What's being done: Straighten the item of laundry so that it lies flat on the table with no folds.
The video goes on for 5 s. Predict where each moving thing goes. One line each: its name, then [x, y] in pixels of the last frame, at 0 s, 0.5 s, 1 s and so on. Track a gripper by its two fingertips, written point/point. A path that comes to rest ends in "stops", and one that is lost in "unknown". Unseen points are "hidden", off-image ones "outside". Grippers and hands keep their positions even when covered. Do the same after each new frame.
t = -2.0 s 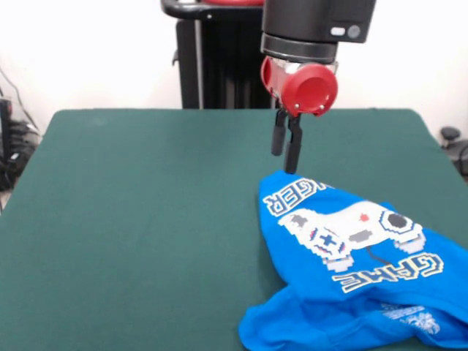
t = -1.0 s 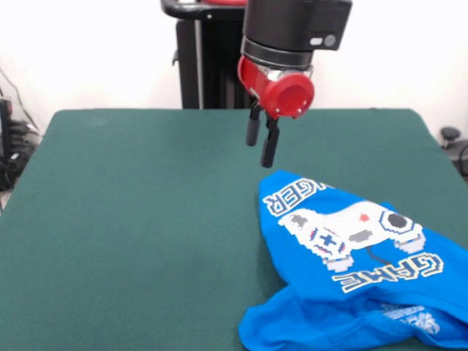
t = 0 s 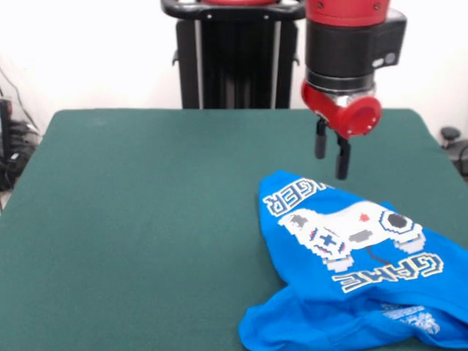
gripper: [339, 178]/[324, 162] [380, 185]/[361, 170] [393, 205]/[373, 188] [365, 225]/[348, 208] [364, 228]/[348, 211] [379, 223]/[360, 206] [391, 212]/[370, 195] [392, 212]/[370, 195] [402, 211]/[380, 194] [407, 218]/[386, 202] [397, 231]/[378, 214]

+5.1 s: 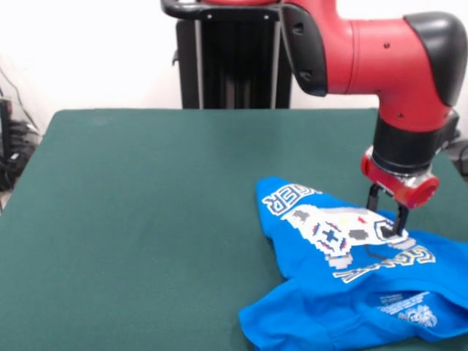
gripper: [396, 232]/[376, 216] [396, 232]/[377, 216] [393, 220]/[376, 204] [394, 207]/[376, 192] [393, 205]/[376, 190] [391, 207]/[374, 193] [393, 209]/[375, 194] [393, 209]/[375, 194] [393, 209]/[375, 195] [407, 208]/[387, 195] [417, 208]/[397, 195]

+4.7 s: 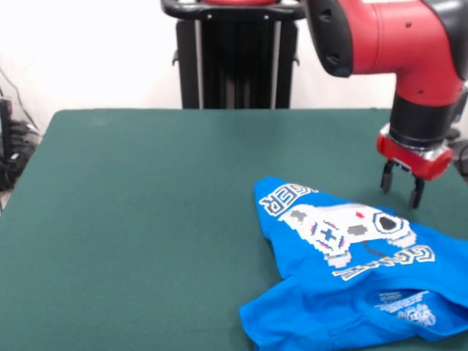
gripper: [411, 207]/[391, 193] [417, 209]/[396, 196] [418, 210]/[396, 197] [418, 211]/[396, 197] [407, 211]/[386, 197] [405, 210]/[383, 196] [402, 223]/[381, 208] [399, 236]/[377, 220] [398, 238]/[377, 223] [388, 228]/[388, 228] [392, 217]/[392, 217]

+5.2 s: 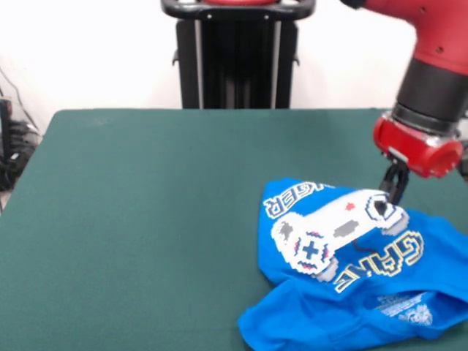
blue printed T-shirt: [352, 267] [332, 253] [324, 252] [336, 233] [355, 198] [369, 176] [370, 173] stops
gripper: [384, 207]/[384, 207] [341, 176]/[341, 176] [328, 183]/[328, 183] [356, 176]/[356, 176] [383, 144]/[383, 144] [400, 124]/[398, 123] [402, 126]/[386, 115] [391, 126]/[375, 113] [407, 146]/[388, 132] [427, 164]/[405, 150] [442, 217]/[418, 200]

